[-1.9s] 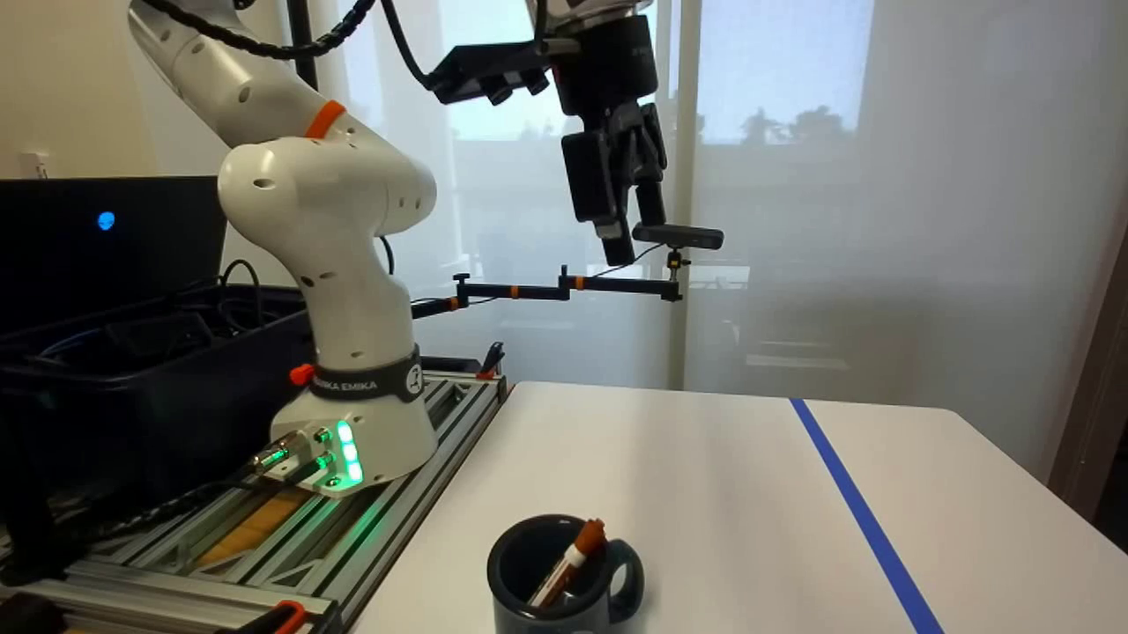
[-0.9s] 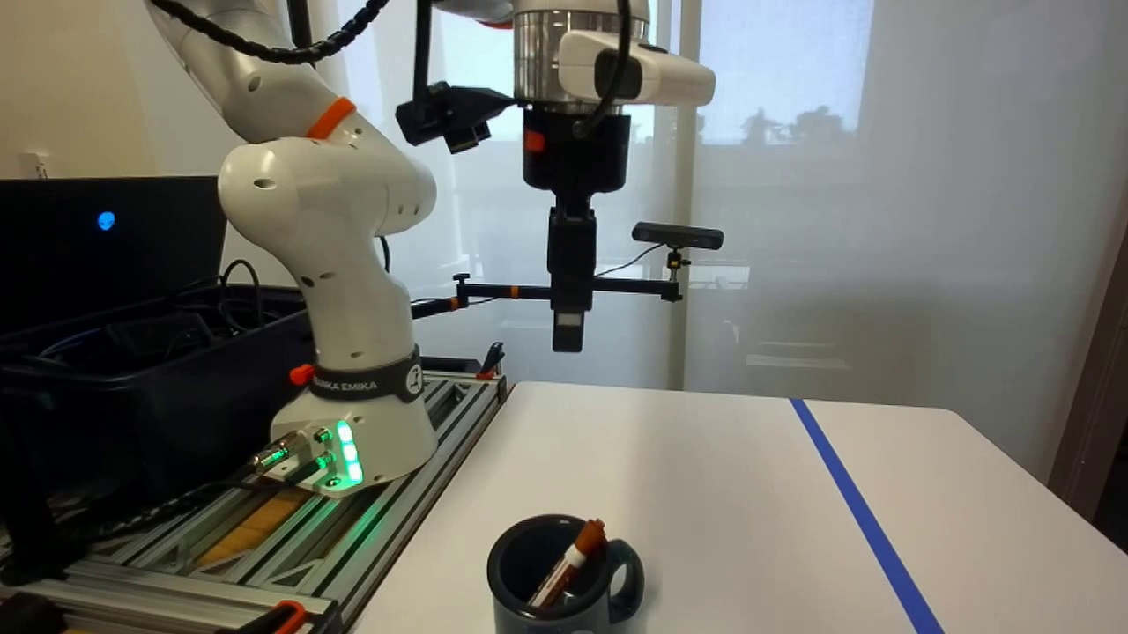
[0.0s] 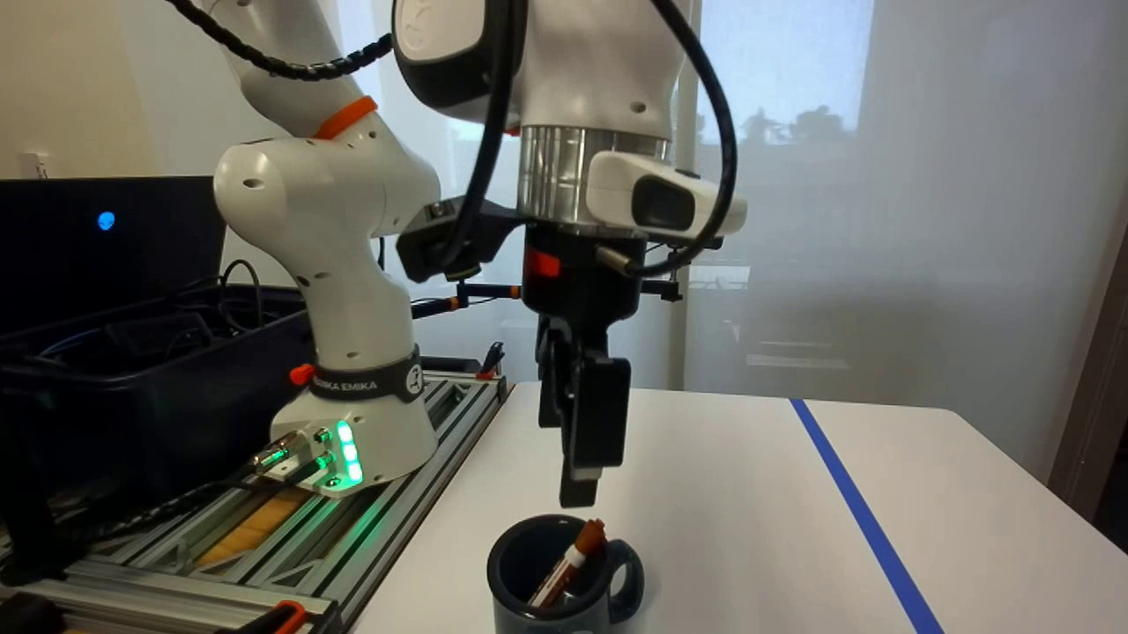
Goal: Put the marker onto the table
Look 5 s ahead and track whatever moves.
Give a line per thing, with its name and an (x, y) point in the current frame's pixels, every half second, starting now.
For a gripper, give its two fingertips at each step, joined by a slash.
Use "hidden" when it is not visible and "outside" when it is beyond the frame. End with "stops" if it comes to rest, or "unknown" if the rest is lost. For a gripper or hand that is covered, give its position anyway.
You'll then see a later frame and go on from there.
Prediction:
gripper: (575, 504)/(549, 431) (574, 558)/(546, 476) (578, 550)/(550, 469) (576, 552)/(550, 470) (572, 581)/(548, 494) (578, 580)/(561, 523) (581, 574)/(568, 532) (579, 576)/(567, 534) (569, 589)/(558, 535) (553, 594)/(546, 553) (566, 587)/(557, 547)

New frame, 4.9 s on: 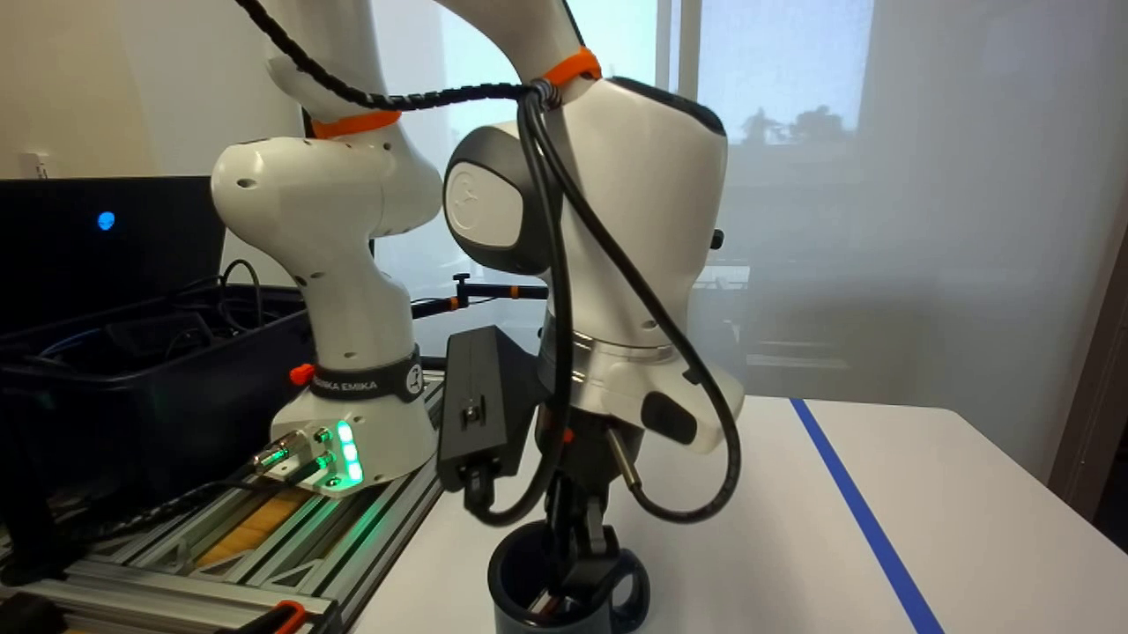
white marker with brown cap: (562, 581) (566, 573) (569, 552) (572, 529) (575, 507) (652, 463) (707, 454) (696, 506) (687, 553) (696, 588) (722, 610)
gripper: (558, 592)/(550, 549) (583, 579)/(572, 540) (581, 569)/(575, 550) (588, 555)/(582, 536) (603, 485)/(597, 469) (681, 413)/(670, 403) (728, 420)/(714, 411) (717, 475)/(703, 463) (716, 531)/(701, 518) (727, 567)/(711, 554) (718, 587)/(702, 575)

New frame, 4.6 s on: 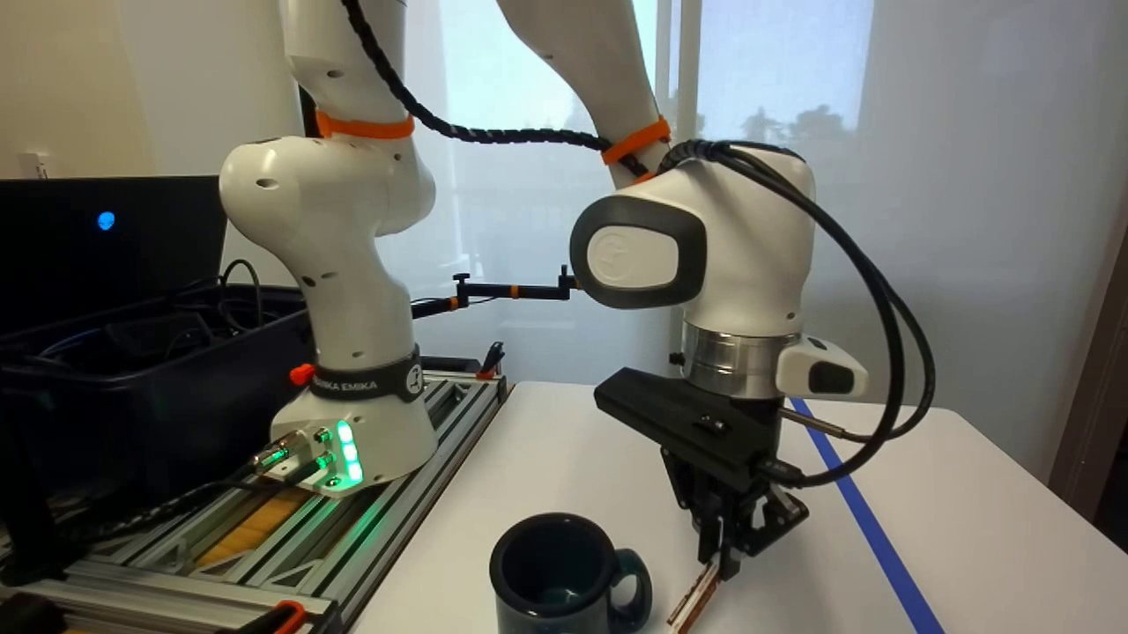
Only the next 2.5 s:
white marker with brown cap: (698, 595) (728, 613) (757, 632) hidden hidden hidden
gripper: (726, 572)/(709, 560) (719, 589)/(700, 575) (767, 580)/(701, 537) (775, 509)/(708, 455) (702, 432)/(681, 384) (700, 430)/(681, 382)

